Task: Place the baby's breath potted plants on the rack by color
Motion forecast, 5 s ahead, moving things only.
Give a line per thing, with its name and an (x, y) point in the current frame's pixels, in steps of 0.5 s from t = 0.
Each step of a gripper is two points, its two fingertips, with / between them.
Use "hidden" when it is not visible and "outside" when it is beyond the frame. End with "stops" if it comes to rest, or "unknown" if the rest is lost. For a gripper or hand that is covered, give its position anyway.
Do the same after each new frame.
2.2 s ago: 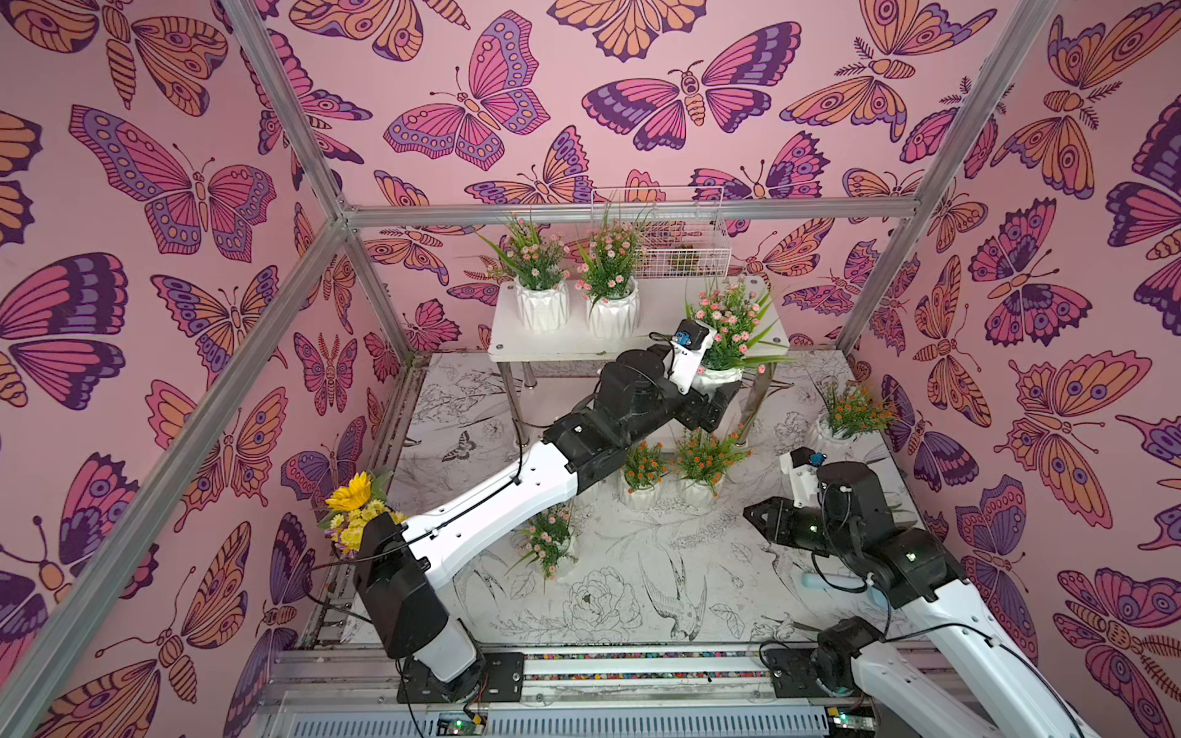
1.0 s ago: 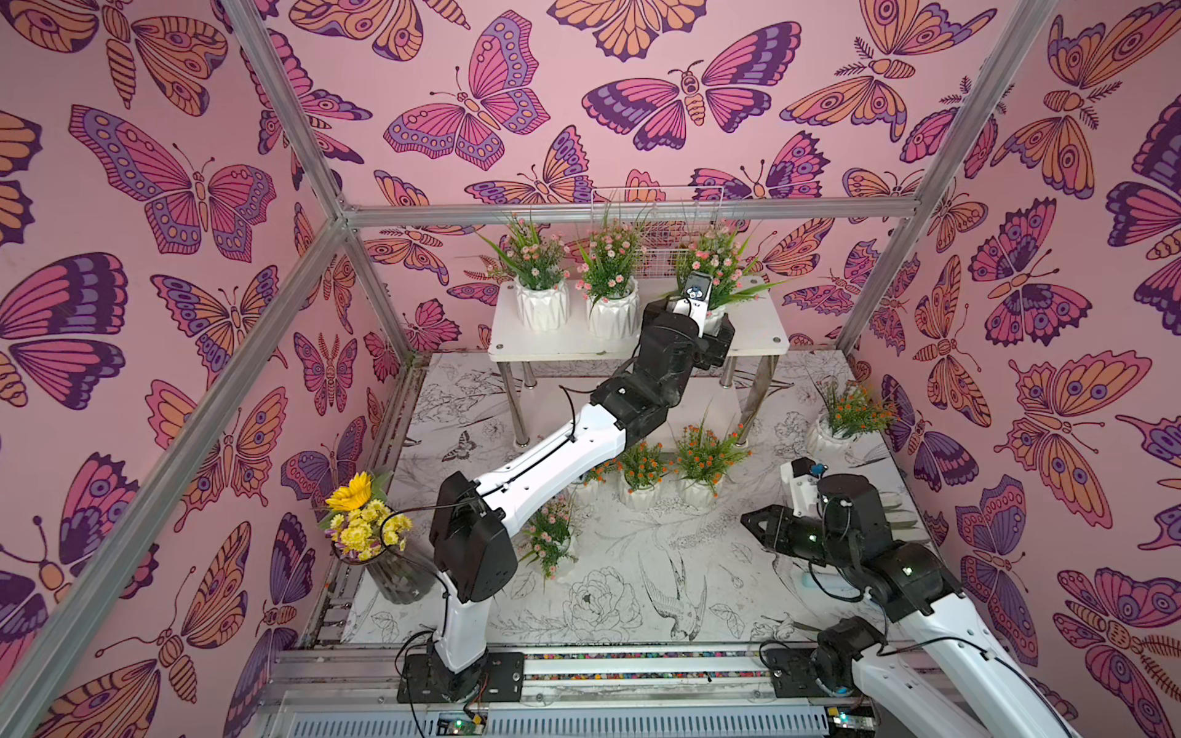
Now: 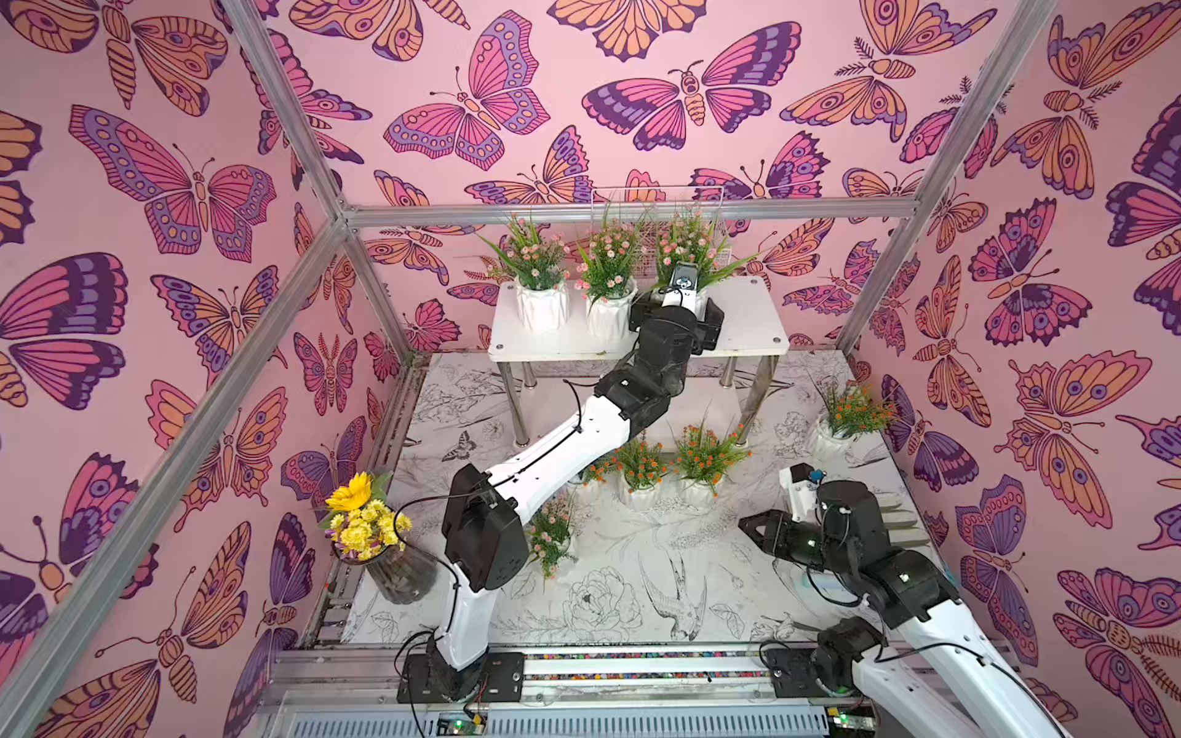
pink baby's breath in white pot: (550, 537) (550, 537) (550, 537) (550, 537) (550, 537) (550, 537) (550, 537) (550, 537) (550, 537) (550, 537) (586, 537)
robot's left gripper: (655, 292)/(711, 302) (655, 295)/(712, 308) (661, 323)/(719, 342) (637, 377)/(692, 402) (581, 428)/(634, 449) (519, 450)/(572, 459) (503, 463)/(557, 469) (498, 465)/(552, 470) stops
robot's right gripper: (739, 522)/(746, 524) (738, 522)/(745, 525) (736, 521)/(743, 524) (728, 527)/(736, 530) (686, 540)/(695, 540) (611, 526)/(620, 524) (575, 528)/(585, 524) (564, 532)/(573, 529) (559, 529)/(564, 527) (563, 526)/(568, 524) (602, 529)/(605, 527)

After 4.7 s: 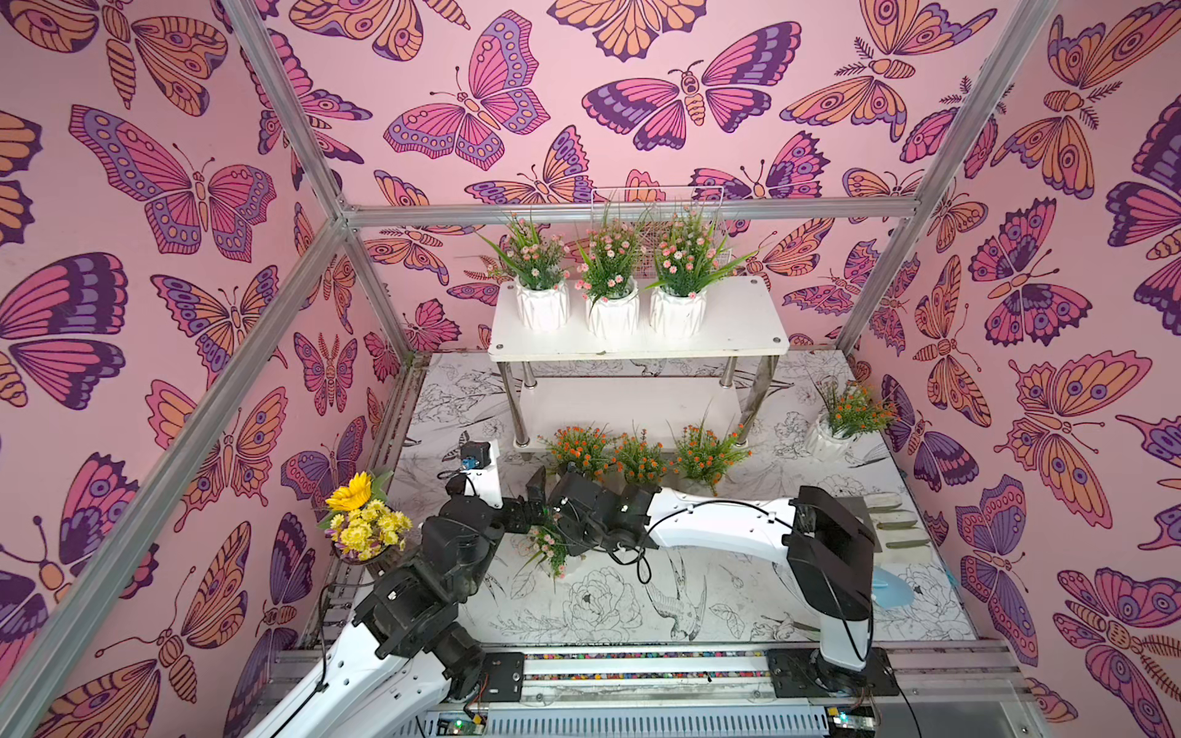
pink baby's breath in white pot: (557, 539) (605, 535) (662, 497) (713, 447) (744, 394) (764, 341) (763, 321) (762, 301) (755, 293) stops
robot's left gripper: (489, 465)/(544, 468) (491, 466)/(546, 469) (513, 466)/(564, 474) (552, 471)/(596, 491) stops
robot's right gripper: (570, 527)/(574, 525) (622, 526)/(626, 524) (682, 501)/(686, 500) (730, 440)/(735, 440) (773, 388)/(778, 388) (786, 337)/(790, 338) (780, 315)/(785, 317) (782, 300)/(785, 301) (777, 295)/(781, 296) stops

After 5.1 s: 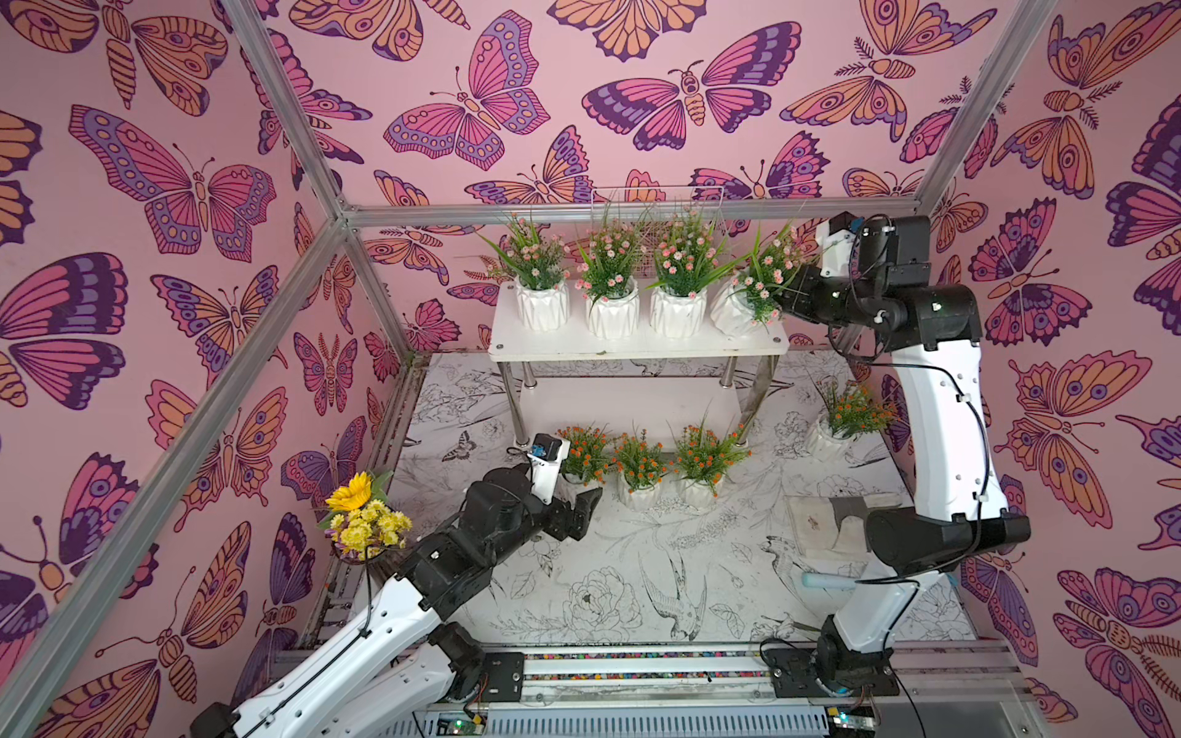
robot's left gripper: (557, 469)/(601, 491) (556, 468)/(600, 490) (557, 468)/(601, 491) (554, 461)/(601, 485) (553, 460)/(601, 483) (557, 461)/(605, 483) (555, 463)/(603, 483) (555, 463)/(602, 483) (559, 464)/(605, 486) (569, 466)/(613, 490) (586, 469)/(629, 497)
robot's right gripper: (773, 287)/(776, 289) (771, 281)/(777, 284) (770, 283)/(777, 286) (787, 341)/(796, 344) (778, 466)/(786, 469) (749, 494)/(758, 498) (731, 471)/(740, 475) (720, 466)/(727, 469) (714, 464)/(719, 466) (716, 464)/(719, 465) (732, 464)/(735, 464)

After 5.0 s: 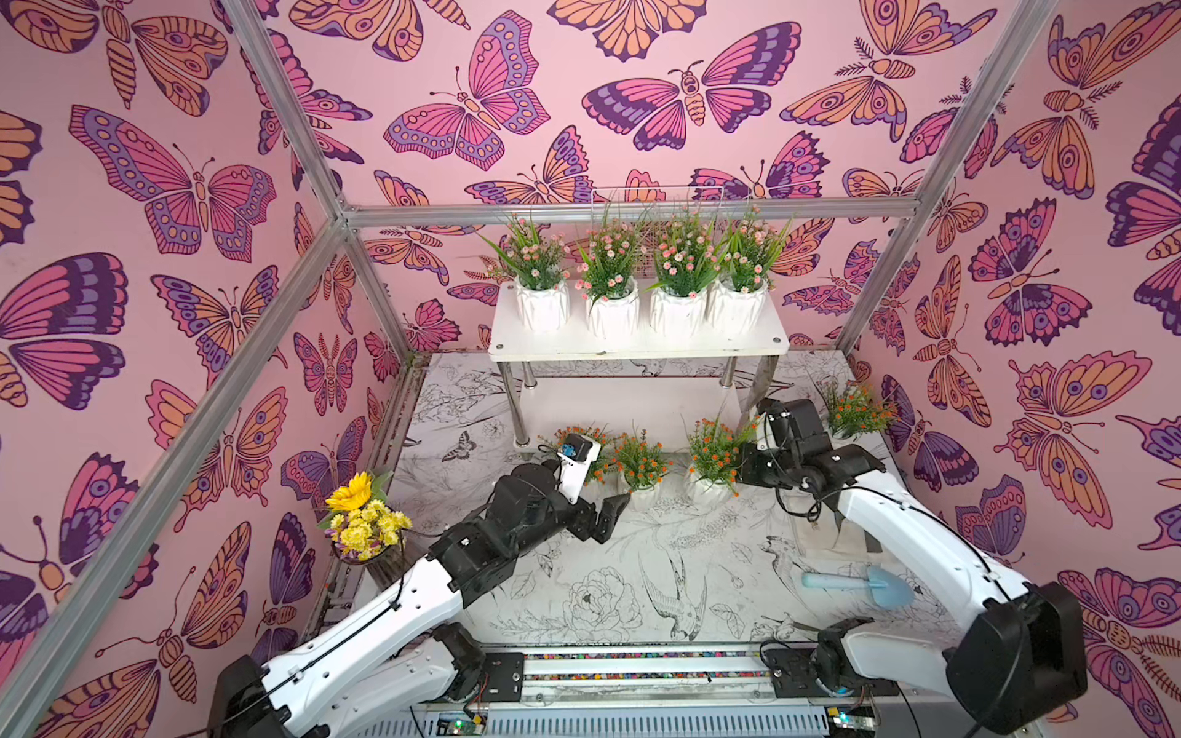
orange baby's breath in white pot: (716, 463) (727, 470) (731, 476) stops
robot's left gripper: (586, 469)/(629, 497) (641, 489)/(678, 528) (683, 493)/(718, 538) (699, 477)/(737, 521) (703, 474)/(739, 515) (705, 474)/(741, 515) (704, 472)/(744, 515) (702, 473)/(741, 517) (702, 478)/(739, 519) stops
robot's right gripper: (732, 464)/(735, 464) (747, 468)/(750, 468) (743, 476)/(746, 476) (737, 485)/(739, 485) (733, 485)/(736, 485) (736, 485)/(738, 486) (736, 486)/(739, 486) (736, 488)/(738, 488) (735, 490)/(738, 490) (736, 490)/(739, 490) (746, 483)/(753, 484)

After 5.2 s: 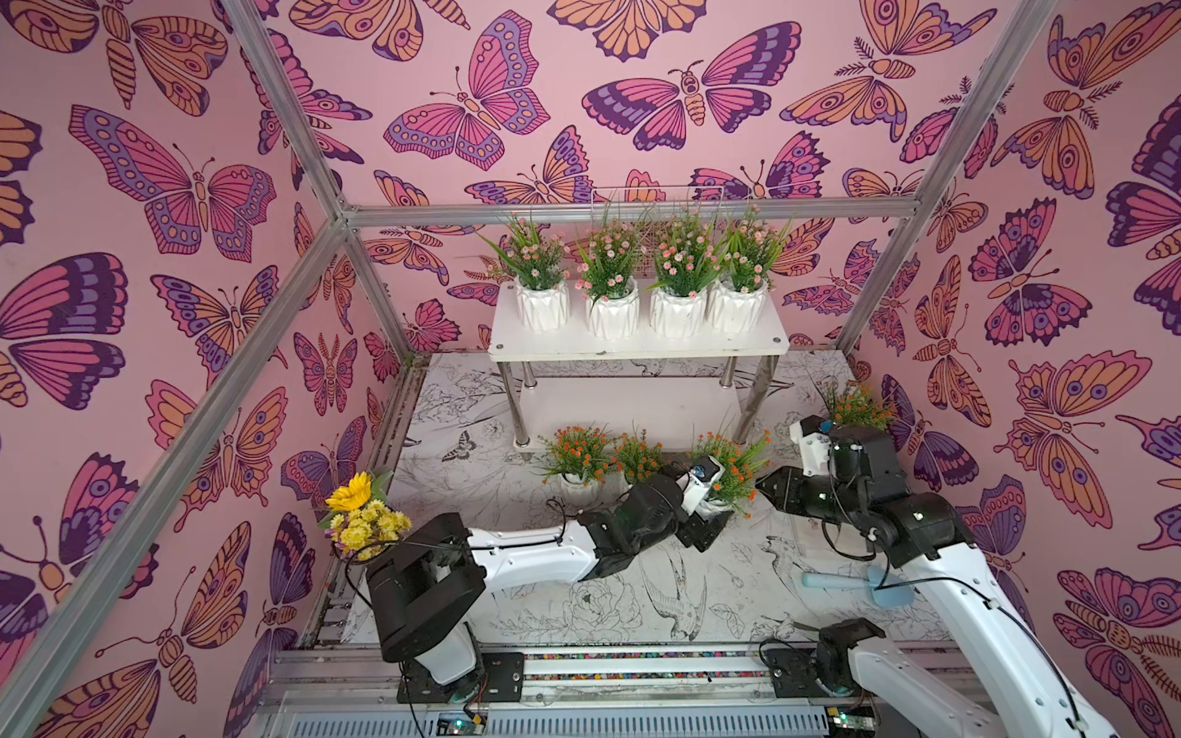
orange baby's breath in white pot: (725, 478) (731, 430) (731, 400) (722, 395) (712, 390) stops
robot's left gripper: (695, 475)/(731, 512) (704, 434)/(743, 463) (699, 409)/(740, 430) (689, 401)/(730, 415) (689, 394)/(730, 405) (688, 391)/(729, 401) (689, 387)/(733, 396) (688, 397)/(734, 410) (680, 412)/(727, 427) (664, 423)/(715, 444) (607, 459)/(656, 485)
robot's right gripper: (756, 482)/(764, 484) (775, 502)/(783, 505) (775, 509)/(783, 512) (773, 511)/(781, 513) (772, 511)/(780, 514) (772, 511)/(780, 514) (772, 511)/(780, 514) (772, 511)/(780, 514) (770, 508)/(779, 511) (745, 497)/(753, 500) (702, 493)/(711, 494)

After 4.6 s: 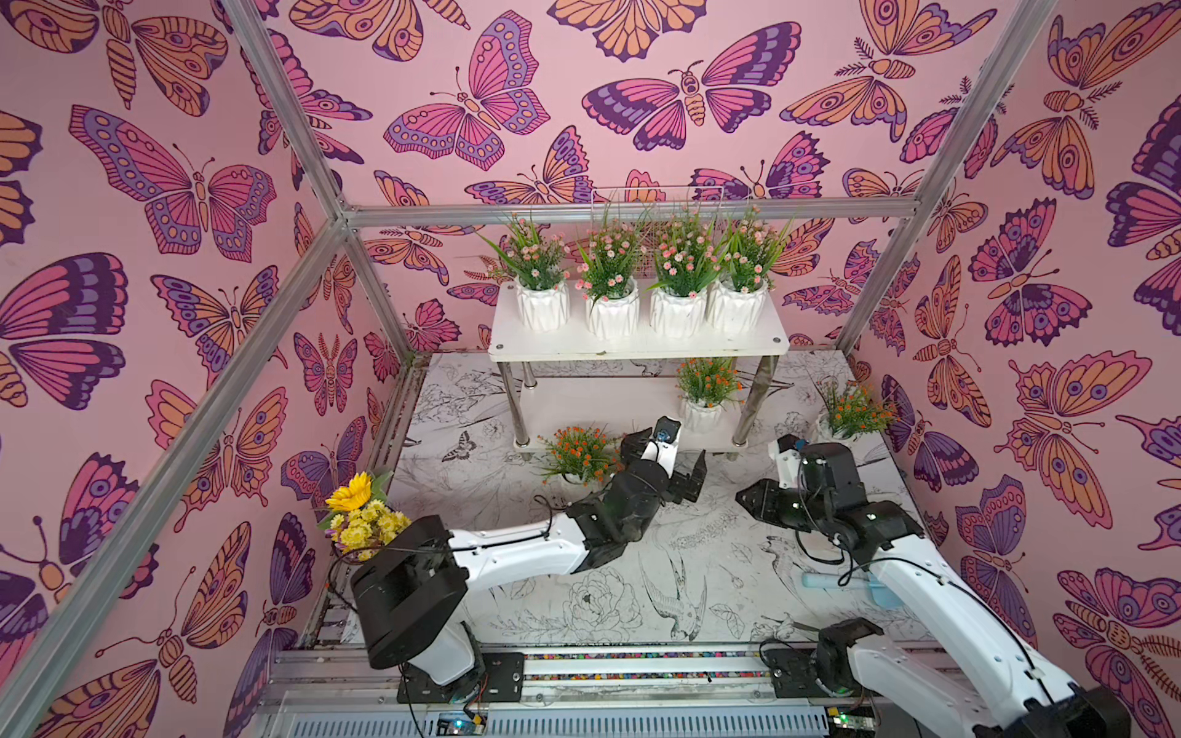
orange baby's breath in white pot: (640, 470) (640, 470) (640, 470) (638, 470) (644, 474) (687, 493) (723, 507) stops
robot's left gripper: (654, 431)/(704, 453) (593, 466)/(643, 491) (554, 477)/(605, 494) (543, 481)/(594, 496) (541, 482)/(591, 496) (539, 481)/(589, 494) (538, 482)/(589, 495) (538, 482)/(588, 495) (535, 484)/(585, 497) stops
robot's right gripper: (736, 496)/(744, 498) (694, 487)/(703, 488) (663, 466)/(674, 467) (653, 465)/(660, 465) (656, 468)/(659, 468) (703, 487)/(706, 487) (746, 516)/(753, 518) (758, 490)/(773, 493) (703, 447)/(718, 447) (641, 468)/(654, 466) (615, 478)/(627, 477)

